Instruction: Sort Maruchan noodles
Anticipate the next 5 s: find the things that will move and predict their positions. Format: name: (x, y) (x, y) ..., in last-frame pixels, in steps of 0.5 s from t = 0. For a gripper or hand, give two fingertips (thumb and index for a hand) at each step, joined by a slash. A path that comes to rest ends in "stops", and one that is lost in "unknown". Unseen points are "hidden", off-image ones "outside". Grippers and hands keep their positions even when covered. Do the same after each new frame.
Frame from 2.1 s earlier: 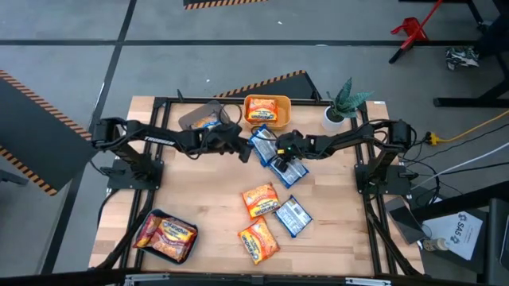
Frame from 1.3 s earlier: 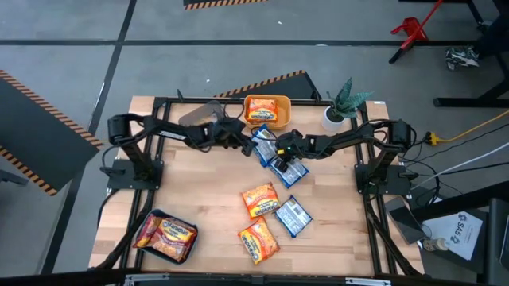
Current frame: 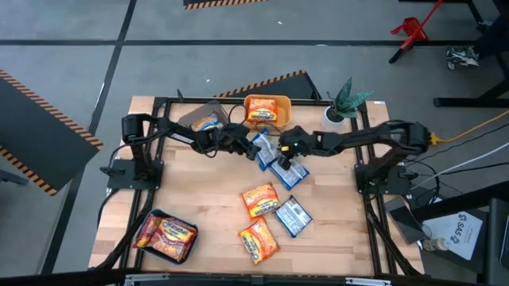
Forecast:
blue noodle packet: (265, 149) (254, 140) (221, 114) (209, 106) (210, 109) (208, 108) (211, 109) (219, 112) (226, 114) stops
robot's left gripper: (259, 148)/(261, 149) (251, 138)/(253, 140) (220, 113)/(224, 114) (214, 109)/(218, 109) (212, 113)/(215, 113) (211, 108)/(214, 107) (215, 111)/(218, 111) (221, 114)/(224, 114) (229, 113)/(236, 115) (228, 105)/(237, 108) (223, 96)/(232, 99)
robot's right gripper: (277, 149)/(278, 146) (288, 138)/(289, 136) (287, 139)/(289, 137) (288, 139)/(289, 137) (288, 139)/(289, 137) (288, 139)/(290, 137) (288, 139)/(290, 137) (288, 140)/(290, 137) (287, 142)/(289, 140) (287, 143)/(288, 141) (291, 155)/(293, 152)

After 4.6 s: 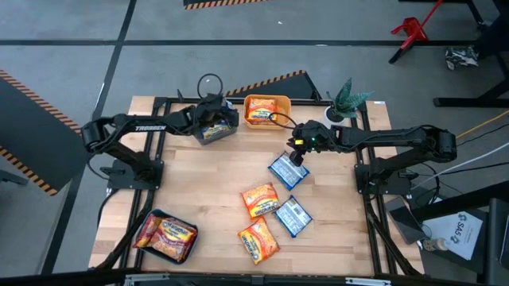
robot's left gripper: (228, 107)/(237, 110) (227, 98)/(234, 102) (242, 135)/(243, 144) (245, 149)/(246, 159) (256, 161)/(261, 168) (261, 161)/(267, 165) (261, 161)/(267, 165) (263, 160)/(269, 163) (261, 155)/(267, 157) stops
robot's right gripper: (287, 143)/(288, 141) (297, 156)/(299, 153) (302, 174)/(309, 168) (295, 171)/(305, 165) (294, 170)/(299, 166) (295, 169)/(299, 166) (296, 166)/(296, 166) (288, 161)/(288, 161) (297, 163)/(298, 163) stops

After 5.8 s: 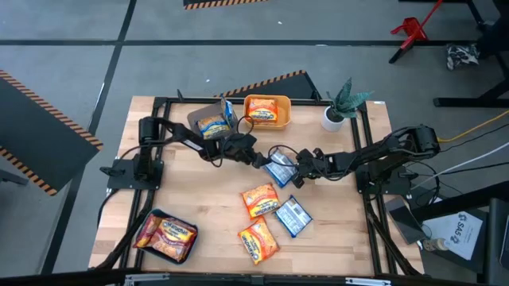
blue noodle packet: (282, 168) (281, 170) (280, 172) (279, 172) (280, 170) (271, 159) (244, 137) (219, 116) (215, 112) (209, 113) (201, 112)
robot's left gripper: (263, 162)/(268, 165) (261, 163)/(268, 166) (269, 167)/(276, 170) (270, 171)/(275, 172) (274, 167)/(275, 167) (266, 157)/(266, 157) (237, 136)/(237, 136) (211, 119)/(212, 119) (201, 120)/(201, 120) (196, 119)/(196, 119) (182, 116)/(182, 116)
robot's right gripper: (296, 168)/(296, 168) (294, 168)/(294, 168) (292, 168)/(292, 168) (290, 169)/(290, 169) (291, 163)/(291, 163) (294, 159)/(294, 159) stops

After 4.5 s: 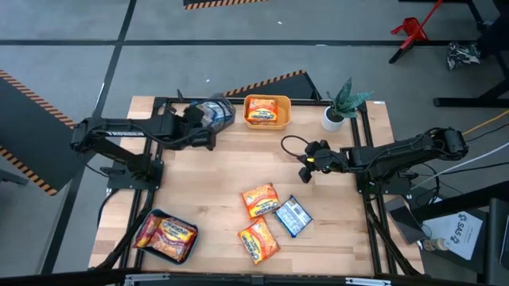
robot's left gripper: (195, 118)/(195, 118) (183, 116)/(183, 116) (192, 109)/(192, 109) (187, 108)/(187, 108) (189, 116)/(189, 116) (209, 100)/(209, 100) (209, 100)/(209, 100) (213, 103)/(213, 103) (216, 105)/(216, 105) (214, 101)/(214, 101) (218, 104)/(216, 107)

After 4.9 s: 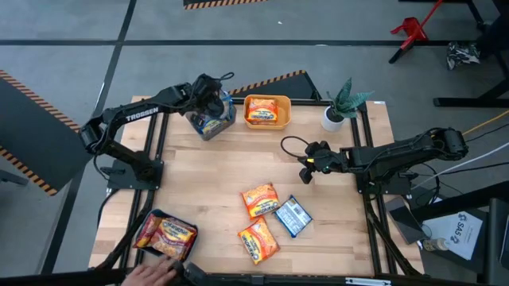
human hand: (175, 273)/(174, 261) (158, 274)/(149, 276) outside outside outside outside outside outside (164, 274)/(170, 261) (164, 275)/(172, 262) (165, 280)/(169, 271)
robot's left gripper: (217, 102)/(216, 104) (206, 93)/(205, 96) (198, 97)/(200, 100) (196, 92)/(200, 96) (197, 94)/(203, 99) (202, 102)/(207, 105) (201, 104)/(201, 105) (205, 102)/(205, 102) (215, 98)/(215, 98) (218, 101)/(218, 101) (211, 109)/(210, 110)
robot's right gripper: (298, 159)/(298, 159) (297, 160)/(297, 160) (267, 152)/(268, 152) (246, 140)/(249, 131) (248, 157)/(251, 148) (248, 161)/(251, 152) (252, 160)/(256, 151) (252, 160)/(256, 151) (255, 161)/(258, 152) (255, 161)/(258, 152) (253, 166)/(256, 157)

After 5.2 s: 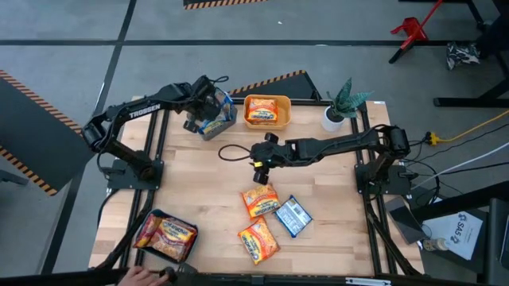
robot's left gripper: (209, 113)/(208, 115) (192, 118)/(191, 119) (209, 124)/(209, 124) (202, 126)/(202, 126) (194, 116)/(194, 116) (205, 113)/(205, 113) (205, 127)/(205, 127) (218, 118)/(218, 118) (207, 110)/(207, 110) (208, 121)/(208, 121) (205, 118)/(205, 118)
robot's right gripper: (250, 163)/(253, 154) (240, 157)/(243, 148) stops

